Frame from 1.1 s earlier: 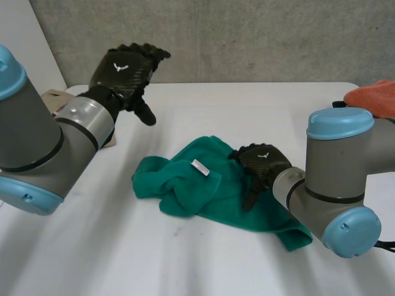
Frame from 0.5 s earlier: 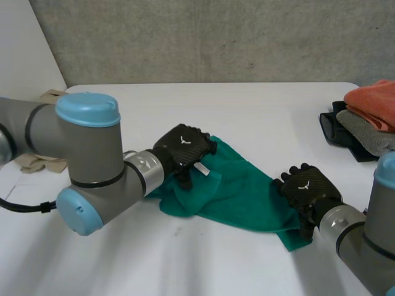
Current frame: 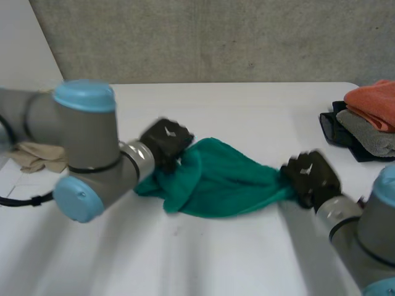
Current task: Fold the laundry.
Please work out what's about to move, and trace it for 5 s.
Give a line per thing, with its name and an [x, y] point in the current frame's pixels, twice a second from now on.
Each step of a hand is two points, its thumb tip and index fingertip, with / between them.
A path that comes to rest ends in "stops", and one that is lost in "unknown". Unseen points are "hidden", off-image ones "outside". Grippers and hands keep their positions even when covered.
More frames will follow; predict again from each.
green towel: [214, 180] [201, 123] [189, 66] [192, 109] [197, 163] [203, 164] [217, 165] [216, 96] [204, 100] [205, 115] [206, 130]
left robot hand: [172, 170]/[189, 142] [135, 119]/[147, 99] [97, 68]/[105, 56] [103, 127]/[121, 98] [115, 202]/[145, 160] [101, 209]/[127, 184] [77, 183]/[90, 168] [83, 39]/[90, 28] [95, 131]/[101, 120] [96, 141]/[101, 129] [96, 150]/[101, 137]
right robot hand: [303, 203]/[284, 176] [306, 136]/[289, 113] [309, 69]/[295, 51] [303, 117]/[285, 97] [297, 180]/[275, 155] [312, 174]/[290, 151] [347, 158]/[322, 141] [327, 64]/[311, 46] [306, 118]/[289, 100] [307, 135]/[295, 117] [309, 152]/[300, 134]

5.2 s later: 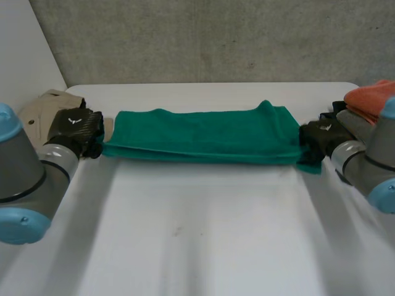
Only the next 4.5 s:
green towel: [207, 136] [218, 141] [219, 98] [208, 91] [199, 153] [200, 152] [201, 150] [205, 143] [208, 159] [201, 50]
left robot hand: [96, 154]/[101, 141] [80, 124]/[85, 108] [85, 85]/[90, 74] [85, 120]/[93, 102] [95, 187]/[106, 161] [92, 181]/[101, 160] [88, 175]/[96, 159] [76, 167]/[84, 153] [70, 154]/[78, 138] outside
right robot hand: [309, 159]/[302, 141] [341, 121]/[325, 104] [322, 82]/[309, 63] [309, 106]/[296, 85] [301, 168]/[288, 146] [302, 172]/[294, 151] [304, 177]/[300, 156] [331, 159]/[322, 144] [344, 142]/[324, 128] outside

